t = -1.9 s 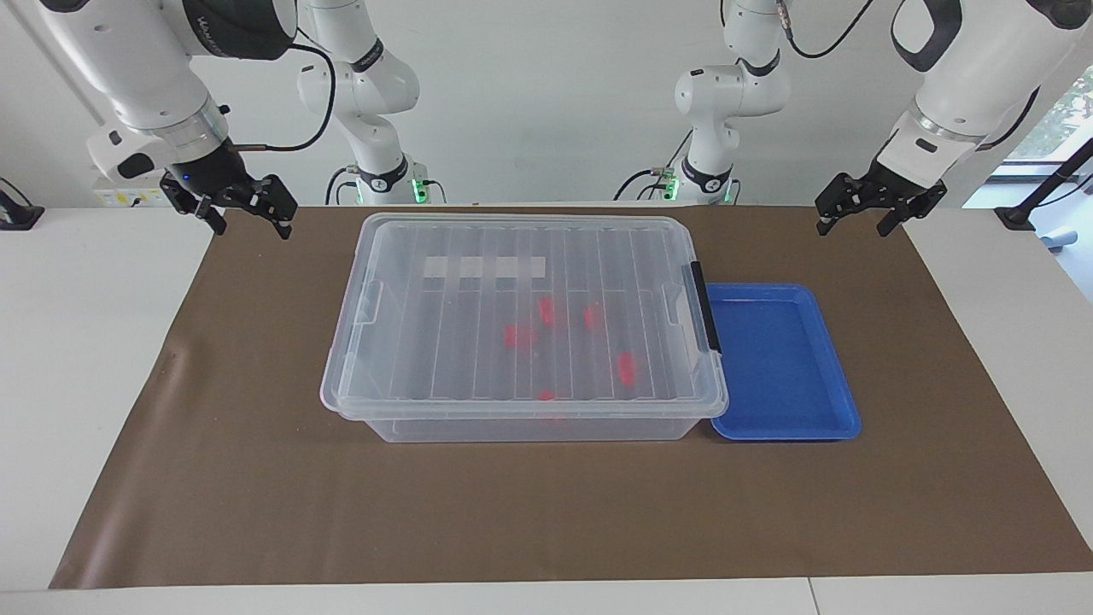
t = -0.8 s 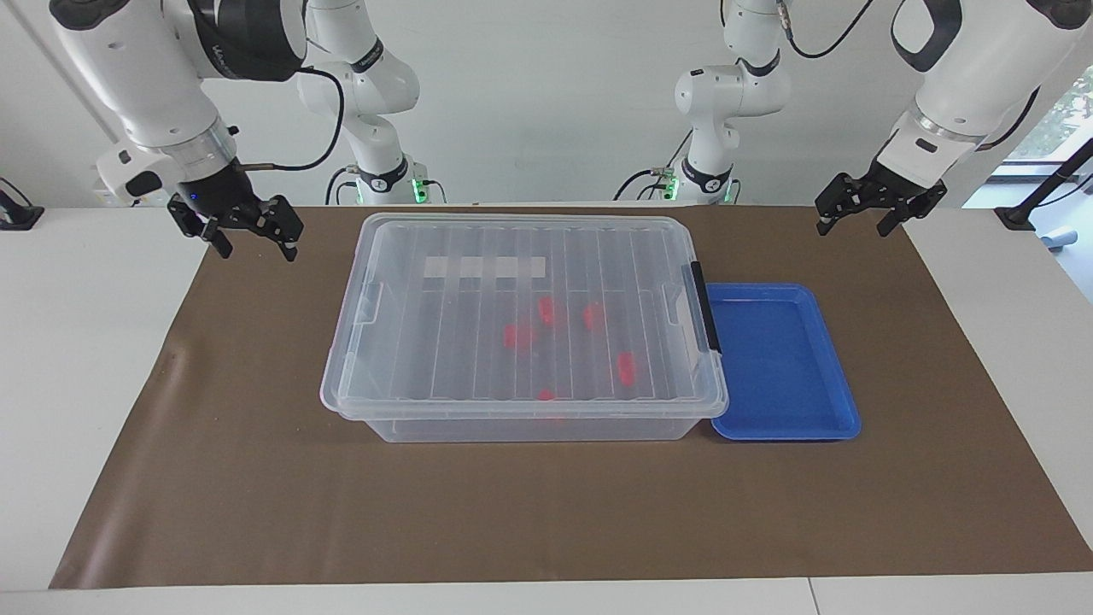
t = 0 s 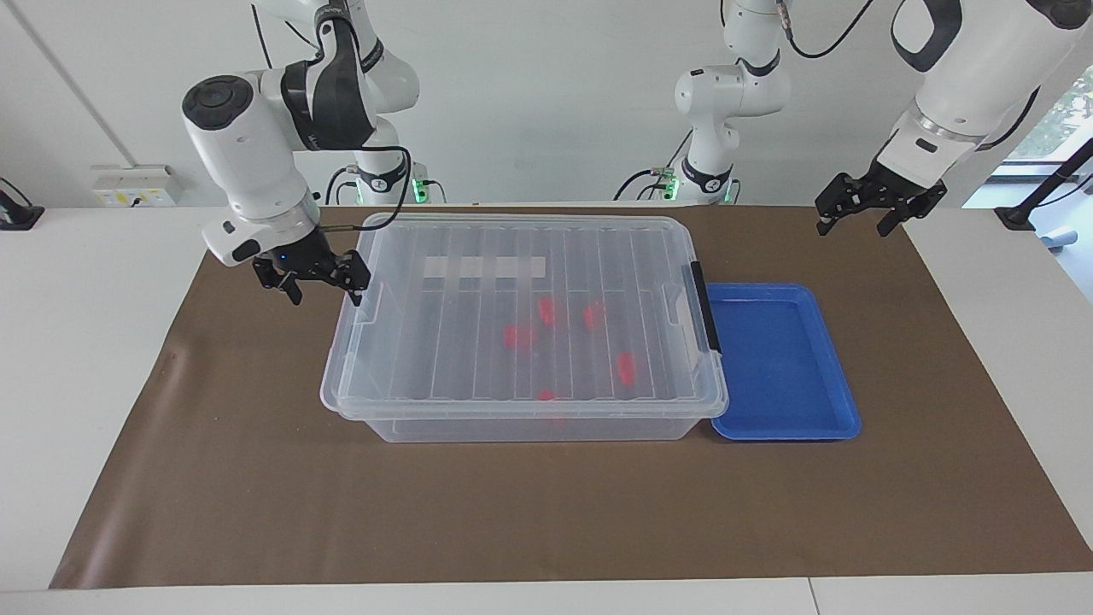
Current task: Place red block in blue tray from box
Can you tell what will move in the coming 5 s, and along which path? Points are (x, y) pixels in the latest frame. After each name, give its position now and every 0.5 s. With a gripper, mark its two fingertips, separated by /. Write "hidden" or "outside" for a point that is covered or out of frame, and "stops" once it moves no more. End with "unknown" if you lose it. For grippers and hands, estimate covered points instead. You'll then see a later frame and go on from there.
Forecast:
clear plastic box lid: (524, 316) (524, 316) (498, 315) (465, 314) (438, 314) (423, 314) (409, 314) (396, 314) stops
robot's left gripper: (828, 229)/(885, 229) (828, 229)/(885, 229) (828, 229)/(885, 229) (828, 229)/(885, 229) (828, 229)/(885, 229) (828, 229)/(885, 229) (827, 230)/(883, 229) (821, 236)/(878, 236) (729, 258)/(786, 260) (640, 301)/(692, 299) (612, 337)/(661, 337)
robot's right gripper: (303, 305)/(358, 306) (305, 311)/(357, 314) (280, 310)/(333, 312) (247, 311)/(300, 310) (219, 311)/(273, 308) (205, 312)/(260, 307) (189, 311)/(245, 305) (181, 309)/(237, 304) (176, 308)/(232, 303) (170, 298)/(229, 291) (173, 243)/(237, 235)

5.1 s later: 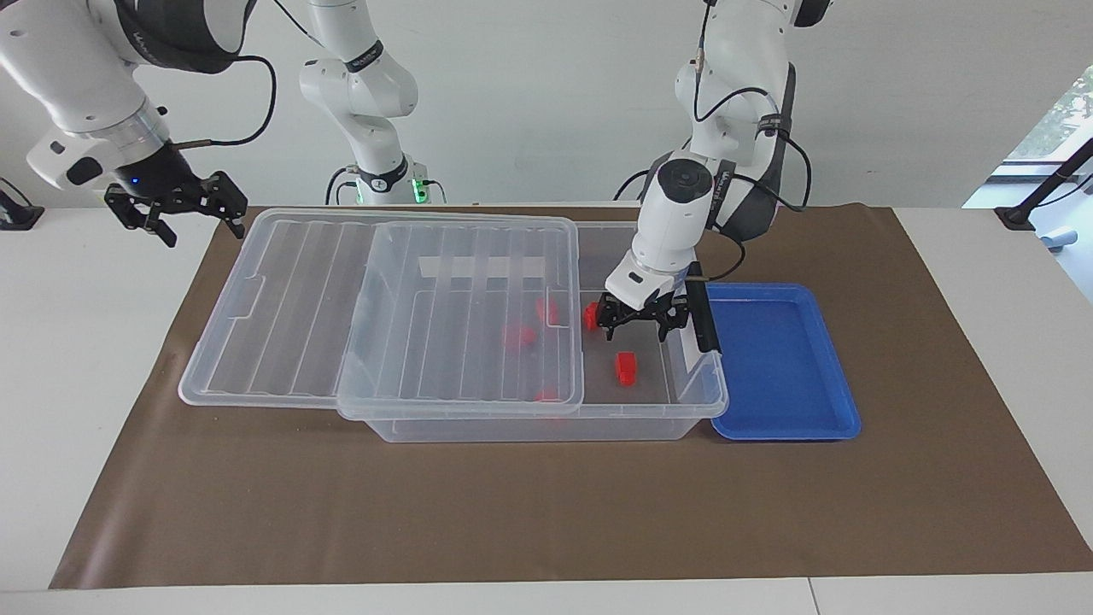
clear plastic box lid: (391, 313) (391, 313) (391, 313) (391, 313) (391, 313) (391, 313) (391, 313) (391, 313) (395, 313) (414, 314) (457, 314)
red block: (625, 367) (625, 367) (624, 368) (626, 371) (646, 326) (690, 299) (753, 316) (776, 339) (772, 357) stops
robot's left gripper: (611, 339)/(659, 339) (598, 354)/(643, 355) (607, 359)/(636, 360) (620, 360)/(636, 360) (638, 315)/(655, 315) (685, 282)/(704, 282) (763, 309)/(781, 310) (766, 336)/(783, 337) (764, 357)/(780, 358) (754, 353)/(799, 355) (782, 317)/(836, 320)
robot's right gripper: (176, 240)/(240, 233) (193, 242)/(256, 235) (193, 242)/(256, 235) (193, 242)/(256, 235) (192, 241)/(255, 235) (184, 244)/(246, 238) (189, 278)/(213, 275) (193, 305)/(193, 305) (206, 314)/(206, 314) (238, 320)/(239, 320) (276, 323)/(277, 323)

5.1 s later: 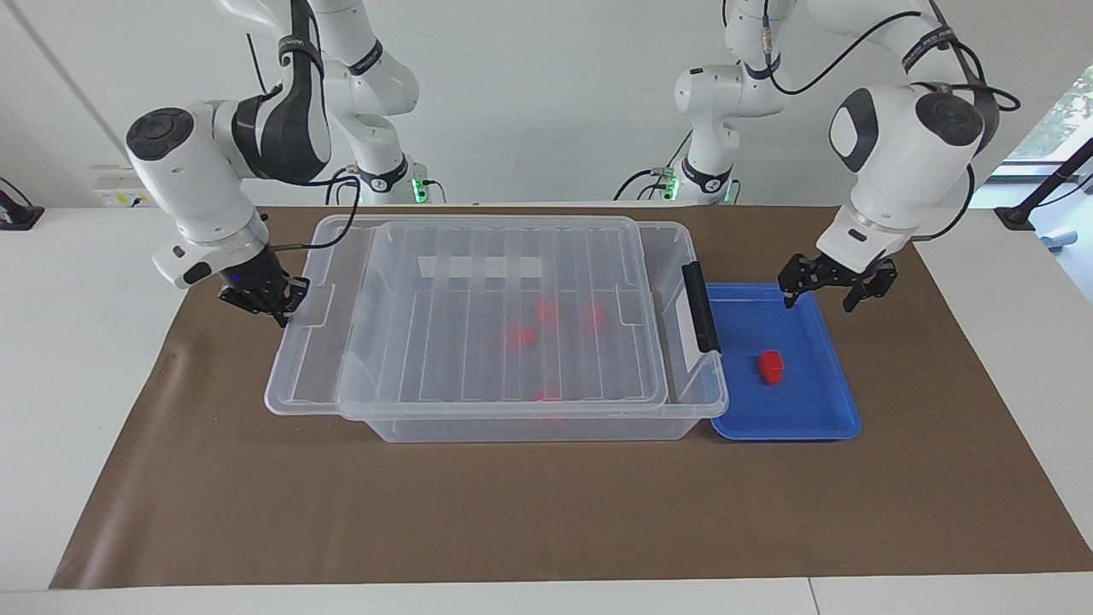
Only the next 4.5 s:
clear plastic box lid: (470, 314) (488, 314) (504, 314) (513, 315) (523, 316) stops
robot's left gripper: (792, 306)/(847, 309) (835, 262)/(894, 263) (839, 237)/(898, 237) stops
robot's right gripper: (286, 323)/(287, 323) (312, 323)/(312, 323) (324, 321)/(324, 321) (327, 321)/(327, 321) (337, 320)/(338, 320) (319, 304)/(323, 304) (248, 233)/(301, 237) (240, 229)/(301, 235) (234, 230)/(294, 236) (228, 232)/(289, 236)

